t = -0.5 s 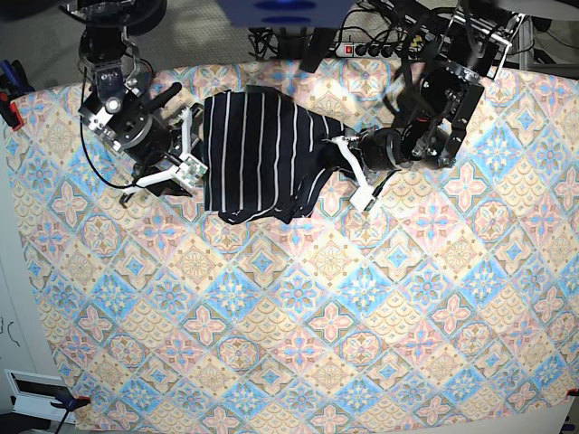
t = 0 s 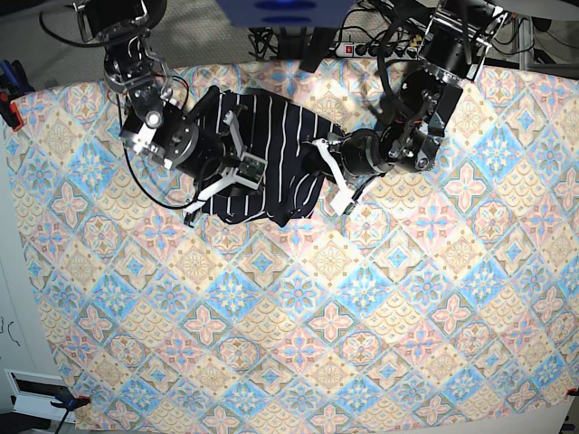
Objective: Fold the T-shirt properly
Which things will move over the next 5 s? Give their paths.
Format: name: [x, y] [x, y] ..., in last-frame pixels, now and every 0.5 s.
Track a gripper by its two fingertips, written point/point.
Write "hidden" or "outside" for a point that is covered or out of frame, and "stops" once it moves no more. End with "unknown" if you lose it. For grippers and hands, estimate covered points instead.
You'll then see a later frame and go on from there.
navy T-shirt with white stripes: [263, 155] [264, 157] [266, 158] [262, 159] [259, 159] [257, 162] [252, 170] [255, 175] [259, 177] [251, 183] [239, 193]
robot's left gripper: [310, 159]/[309, 159] [307, 159]/[306, 158] [337, 179]/[331, 177] [331, 194]/[321, 191] [297, 147]/[289, 143] [302, 132]/[298, 129] [298, 157]/[293, 155] [296, 182]/[291, 179] [330, 141]/[325, 138] [303, 187]/[299, 184] [287, 223]/[282, 221]
robot's right gripper: [242, 188]/[241, 188] [208, 206]/[208, 206] [196, 200]/[196, 200] [165, 226]/[165, 226] [175, 210]/[174, 210] [179, 204]/[179, 204] [163, 179]/[163, 179] [162, 215]/[162, 215] [184, 198]/[184, 198] [181, 175]/[181, 175] [162, 161]/[162, 161]

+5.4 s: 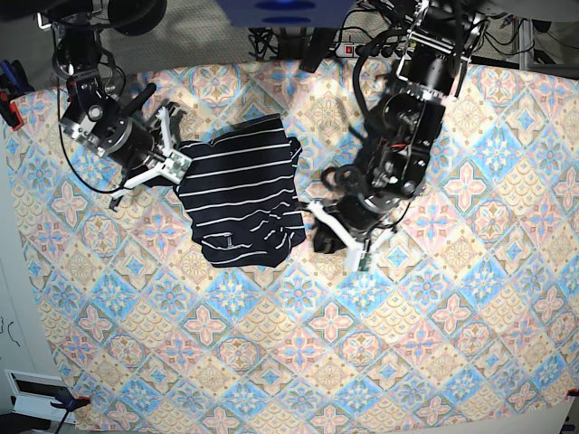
navy T-shirt with white stripes: [239, 193] [239, 193] [237, 195] [194, 212] [146, 224] [132, 224] stops
robot's left gripper: [307, 244]/[302, 243] [387, 196]/[382, 195] [395, 179]/[390, 179] [396, 182]/[391, 181] [397, 182]/[392, 182] [397, 176]/[392, 176] [406, 119]/[402, 119] [393, 29]/[392, 29] outside outside outside
robot's right gripper: [161, 182]/[161, 182] [270, 158]/[270, 158] [263, 166]/[263, 166] [227, 184]/[227, 184] [162, 201]/[162, 201] [143, 197]/[143, 197] [95, 130]/[95, 130] [105, 18]/[105, 19] outside outside outside

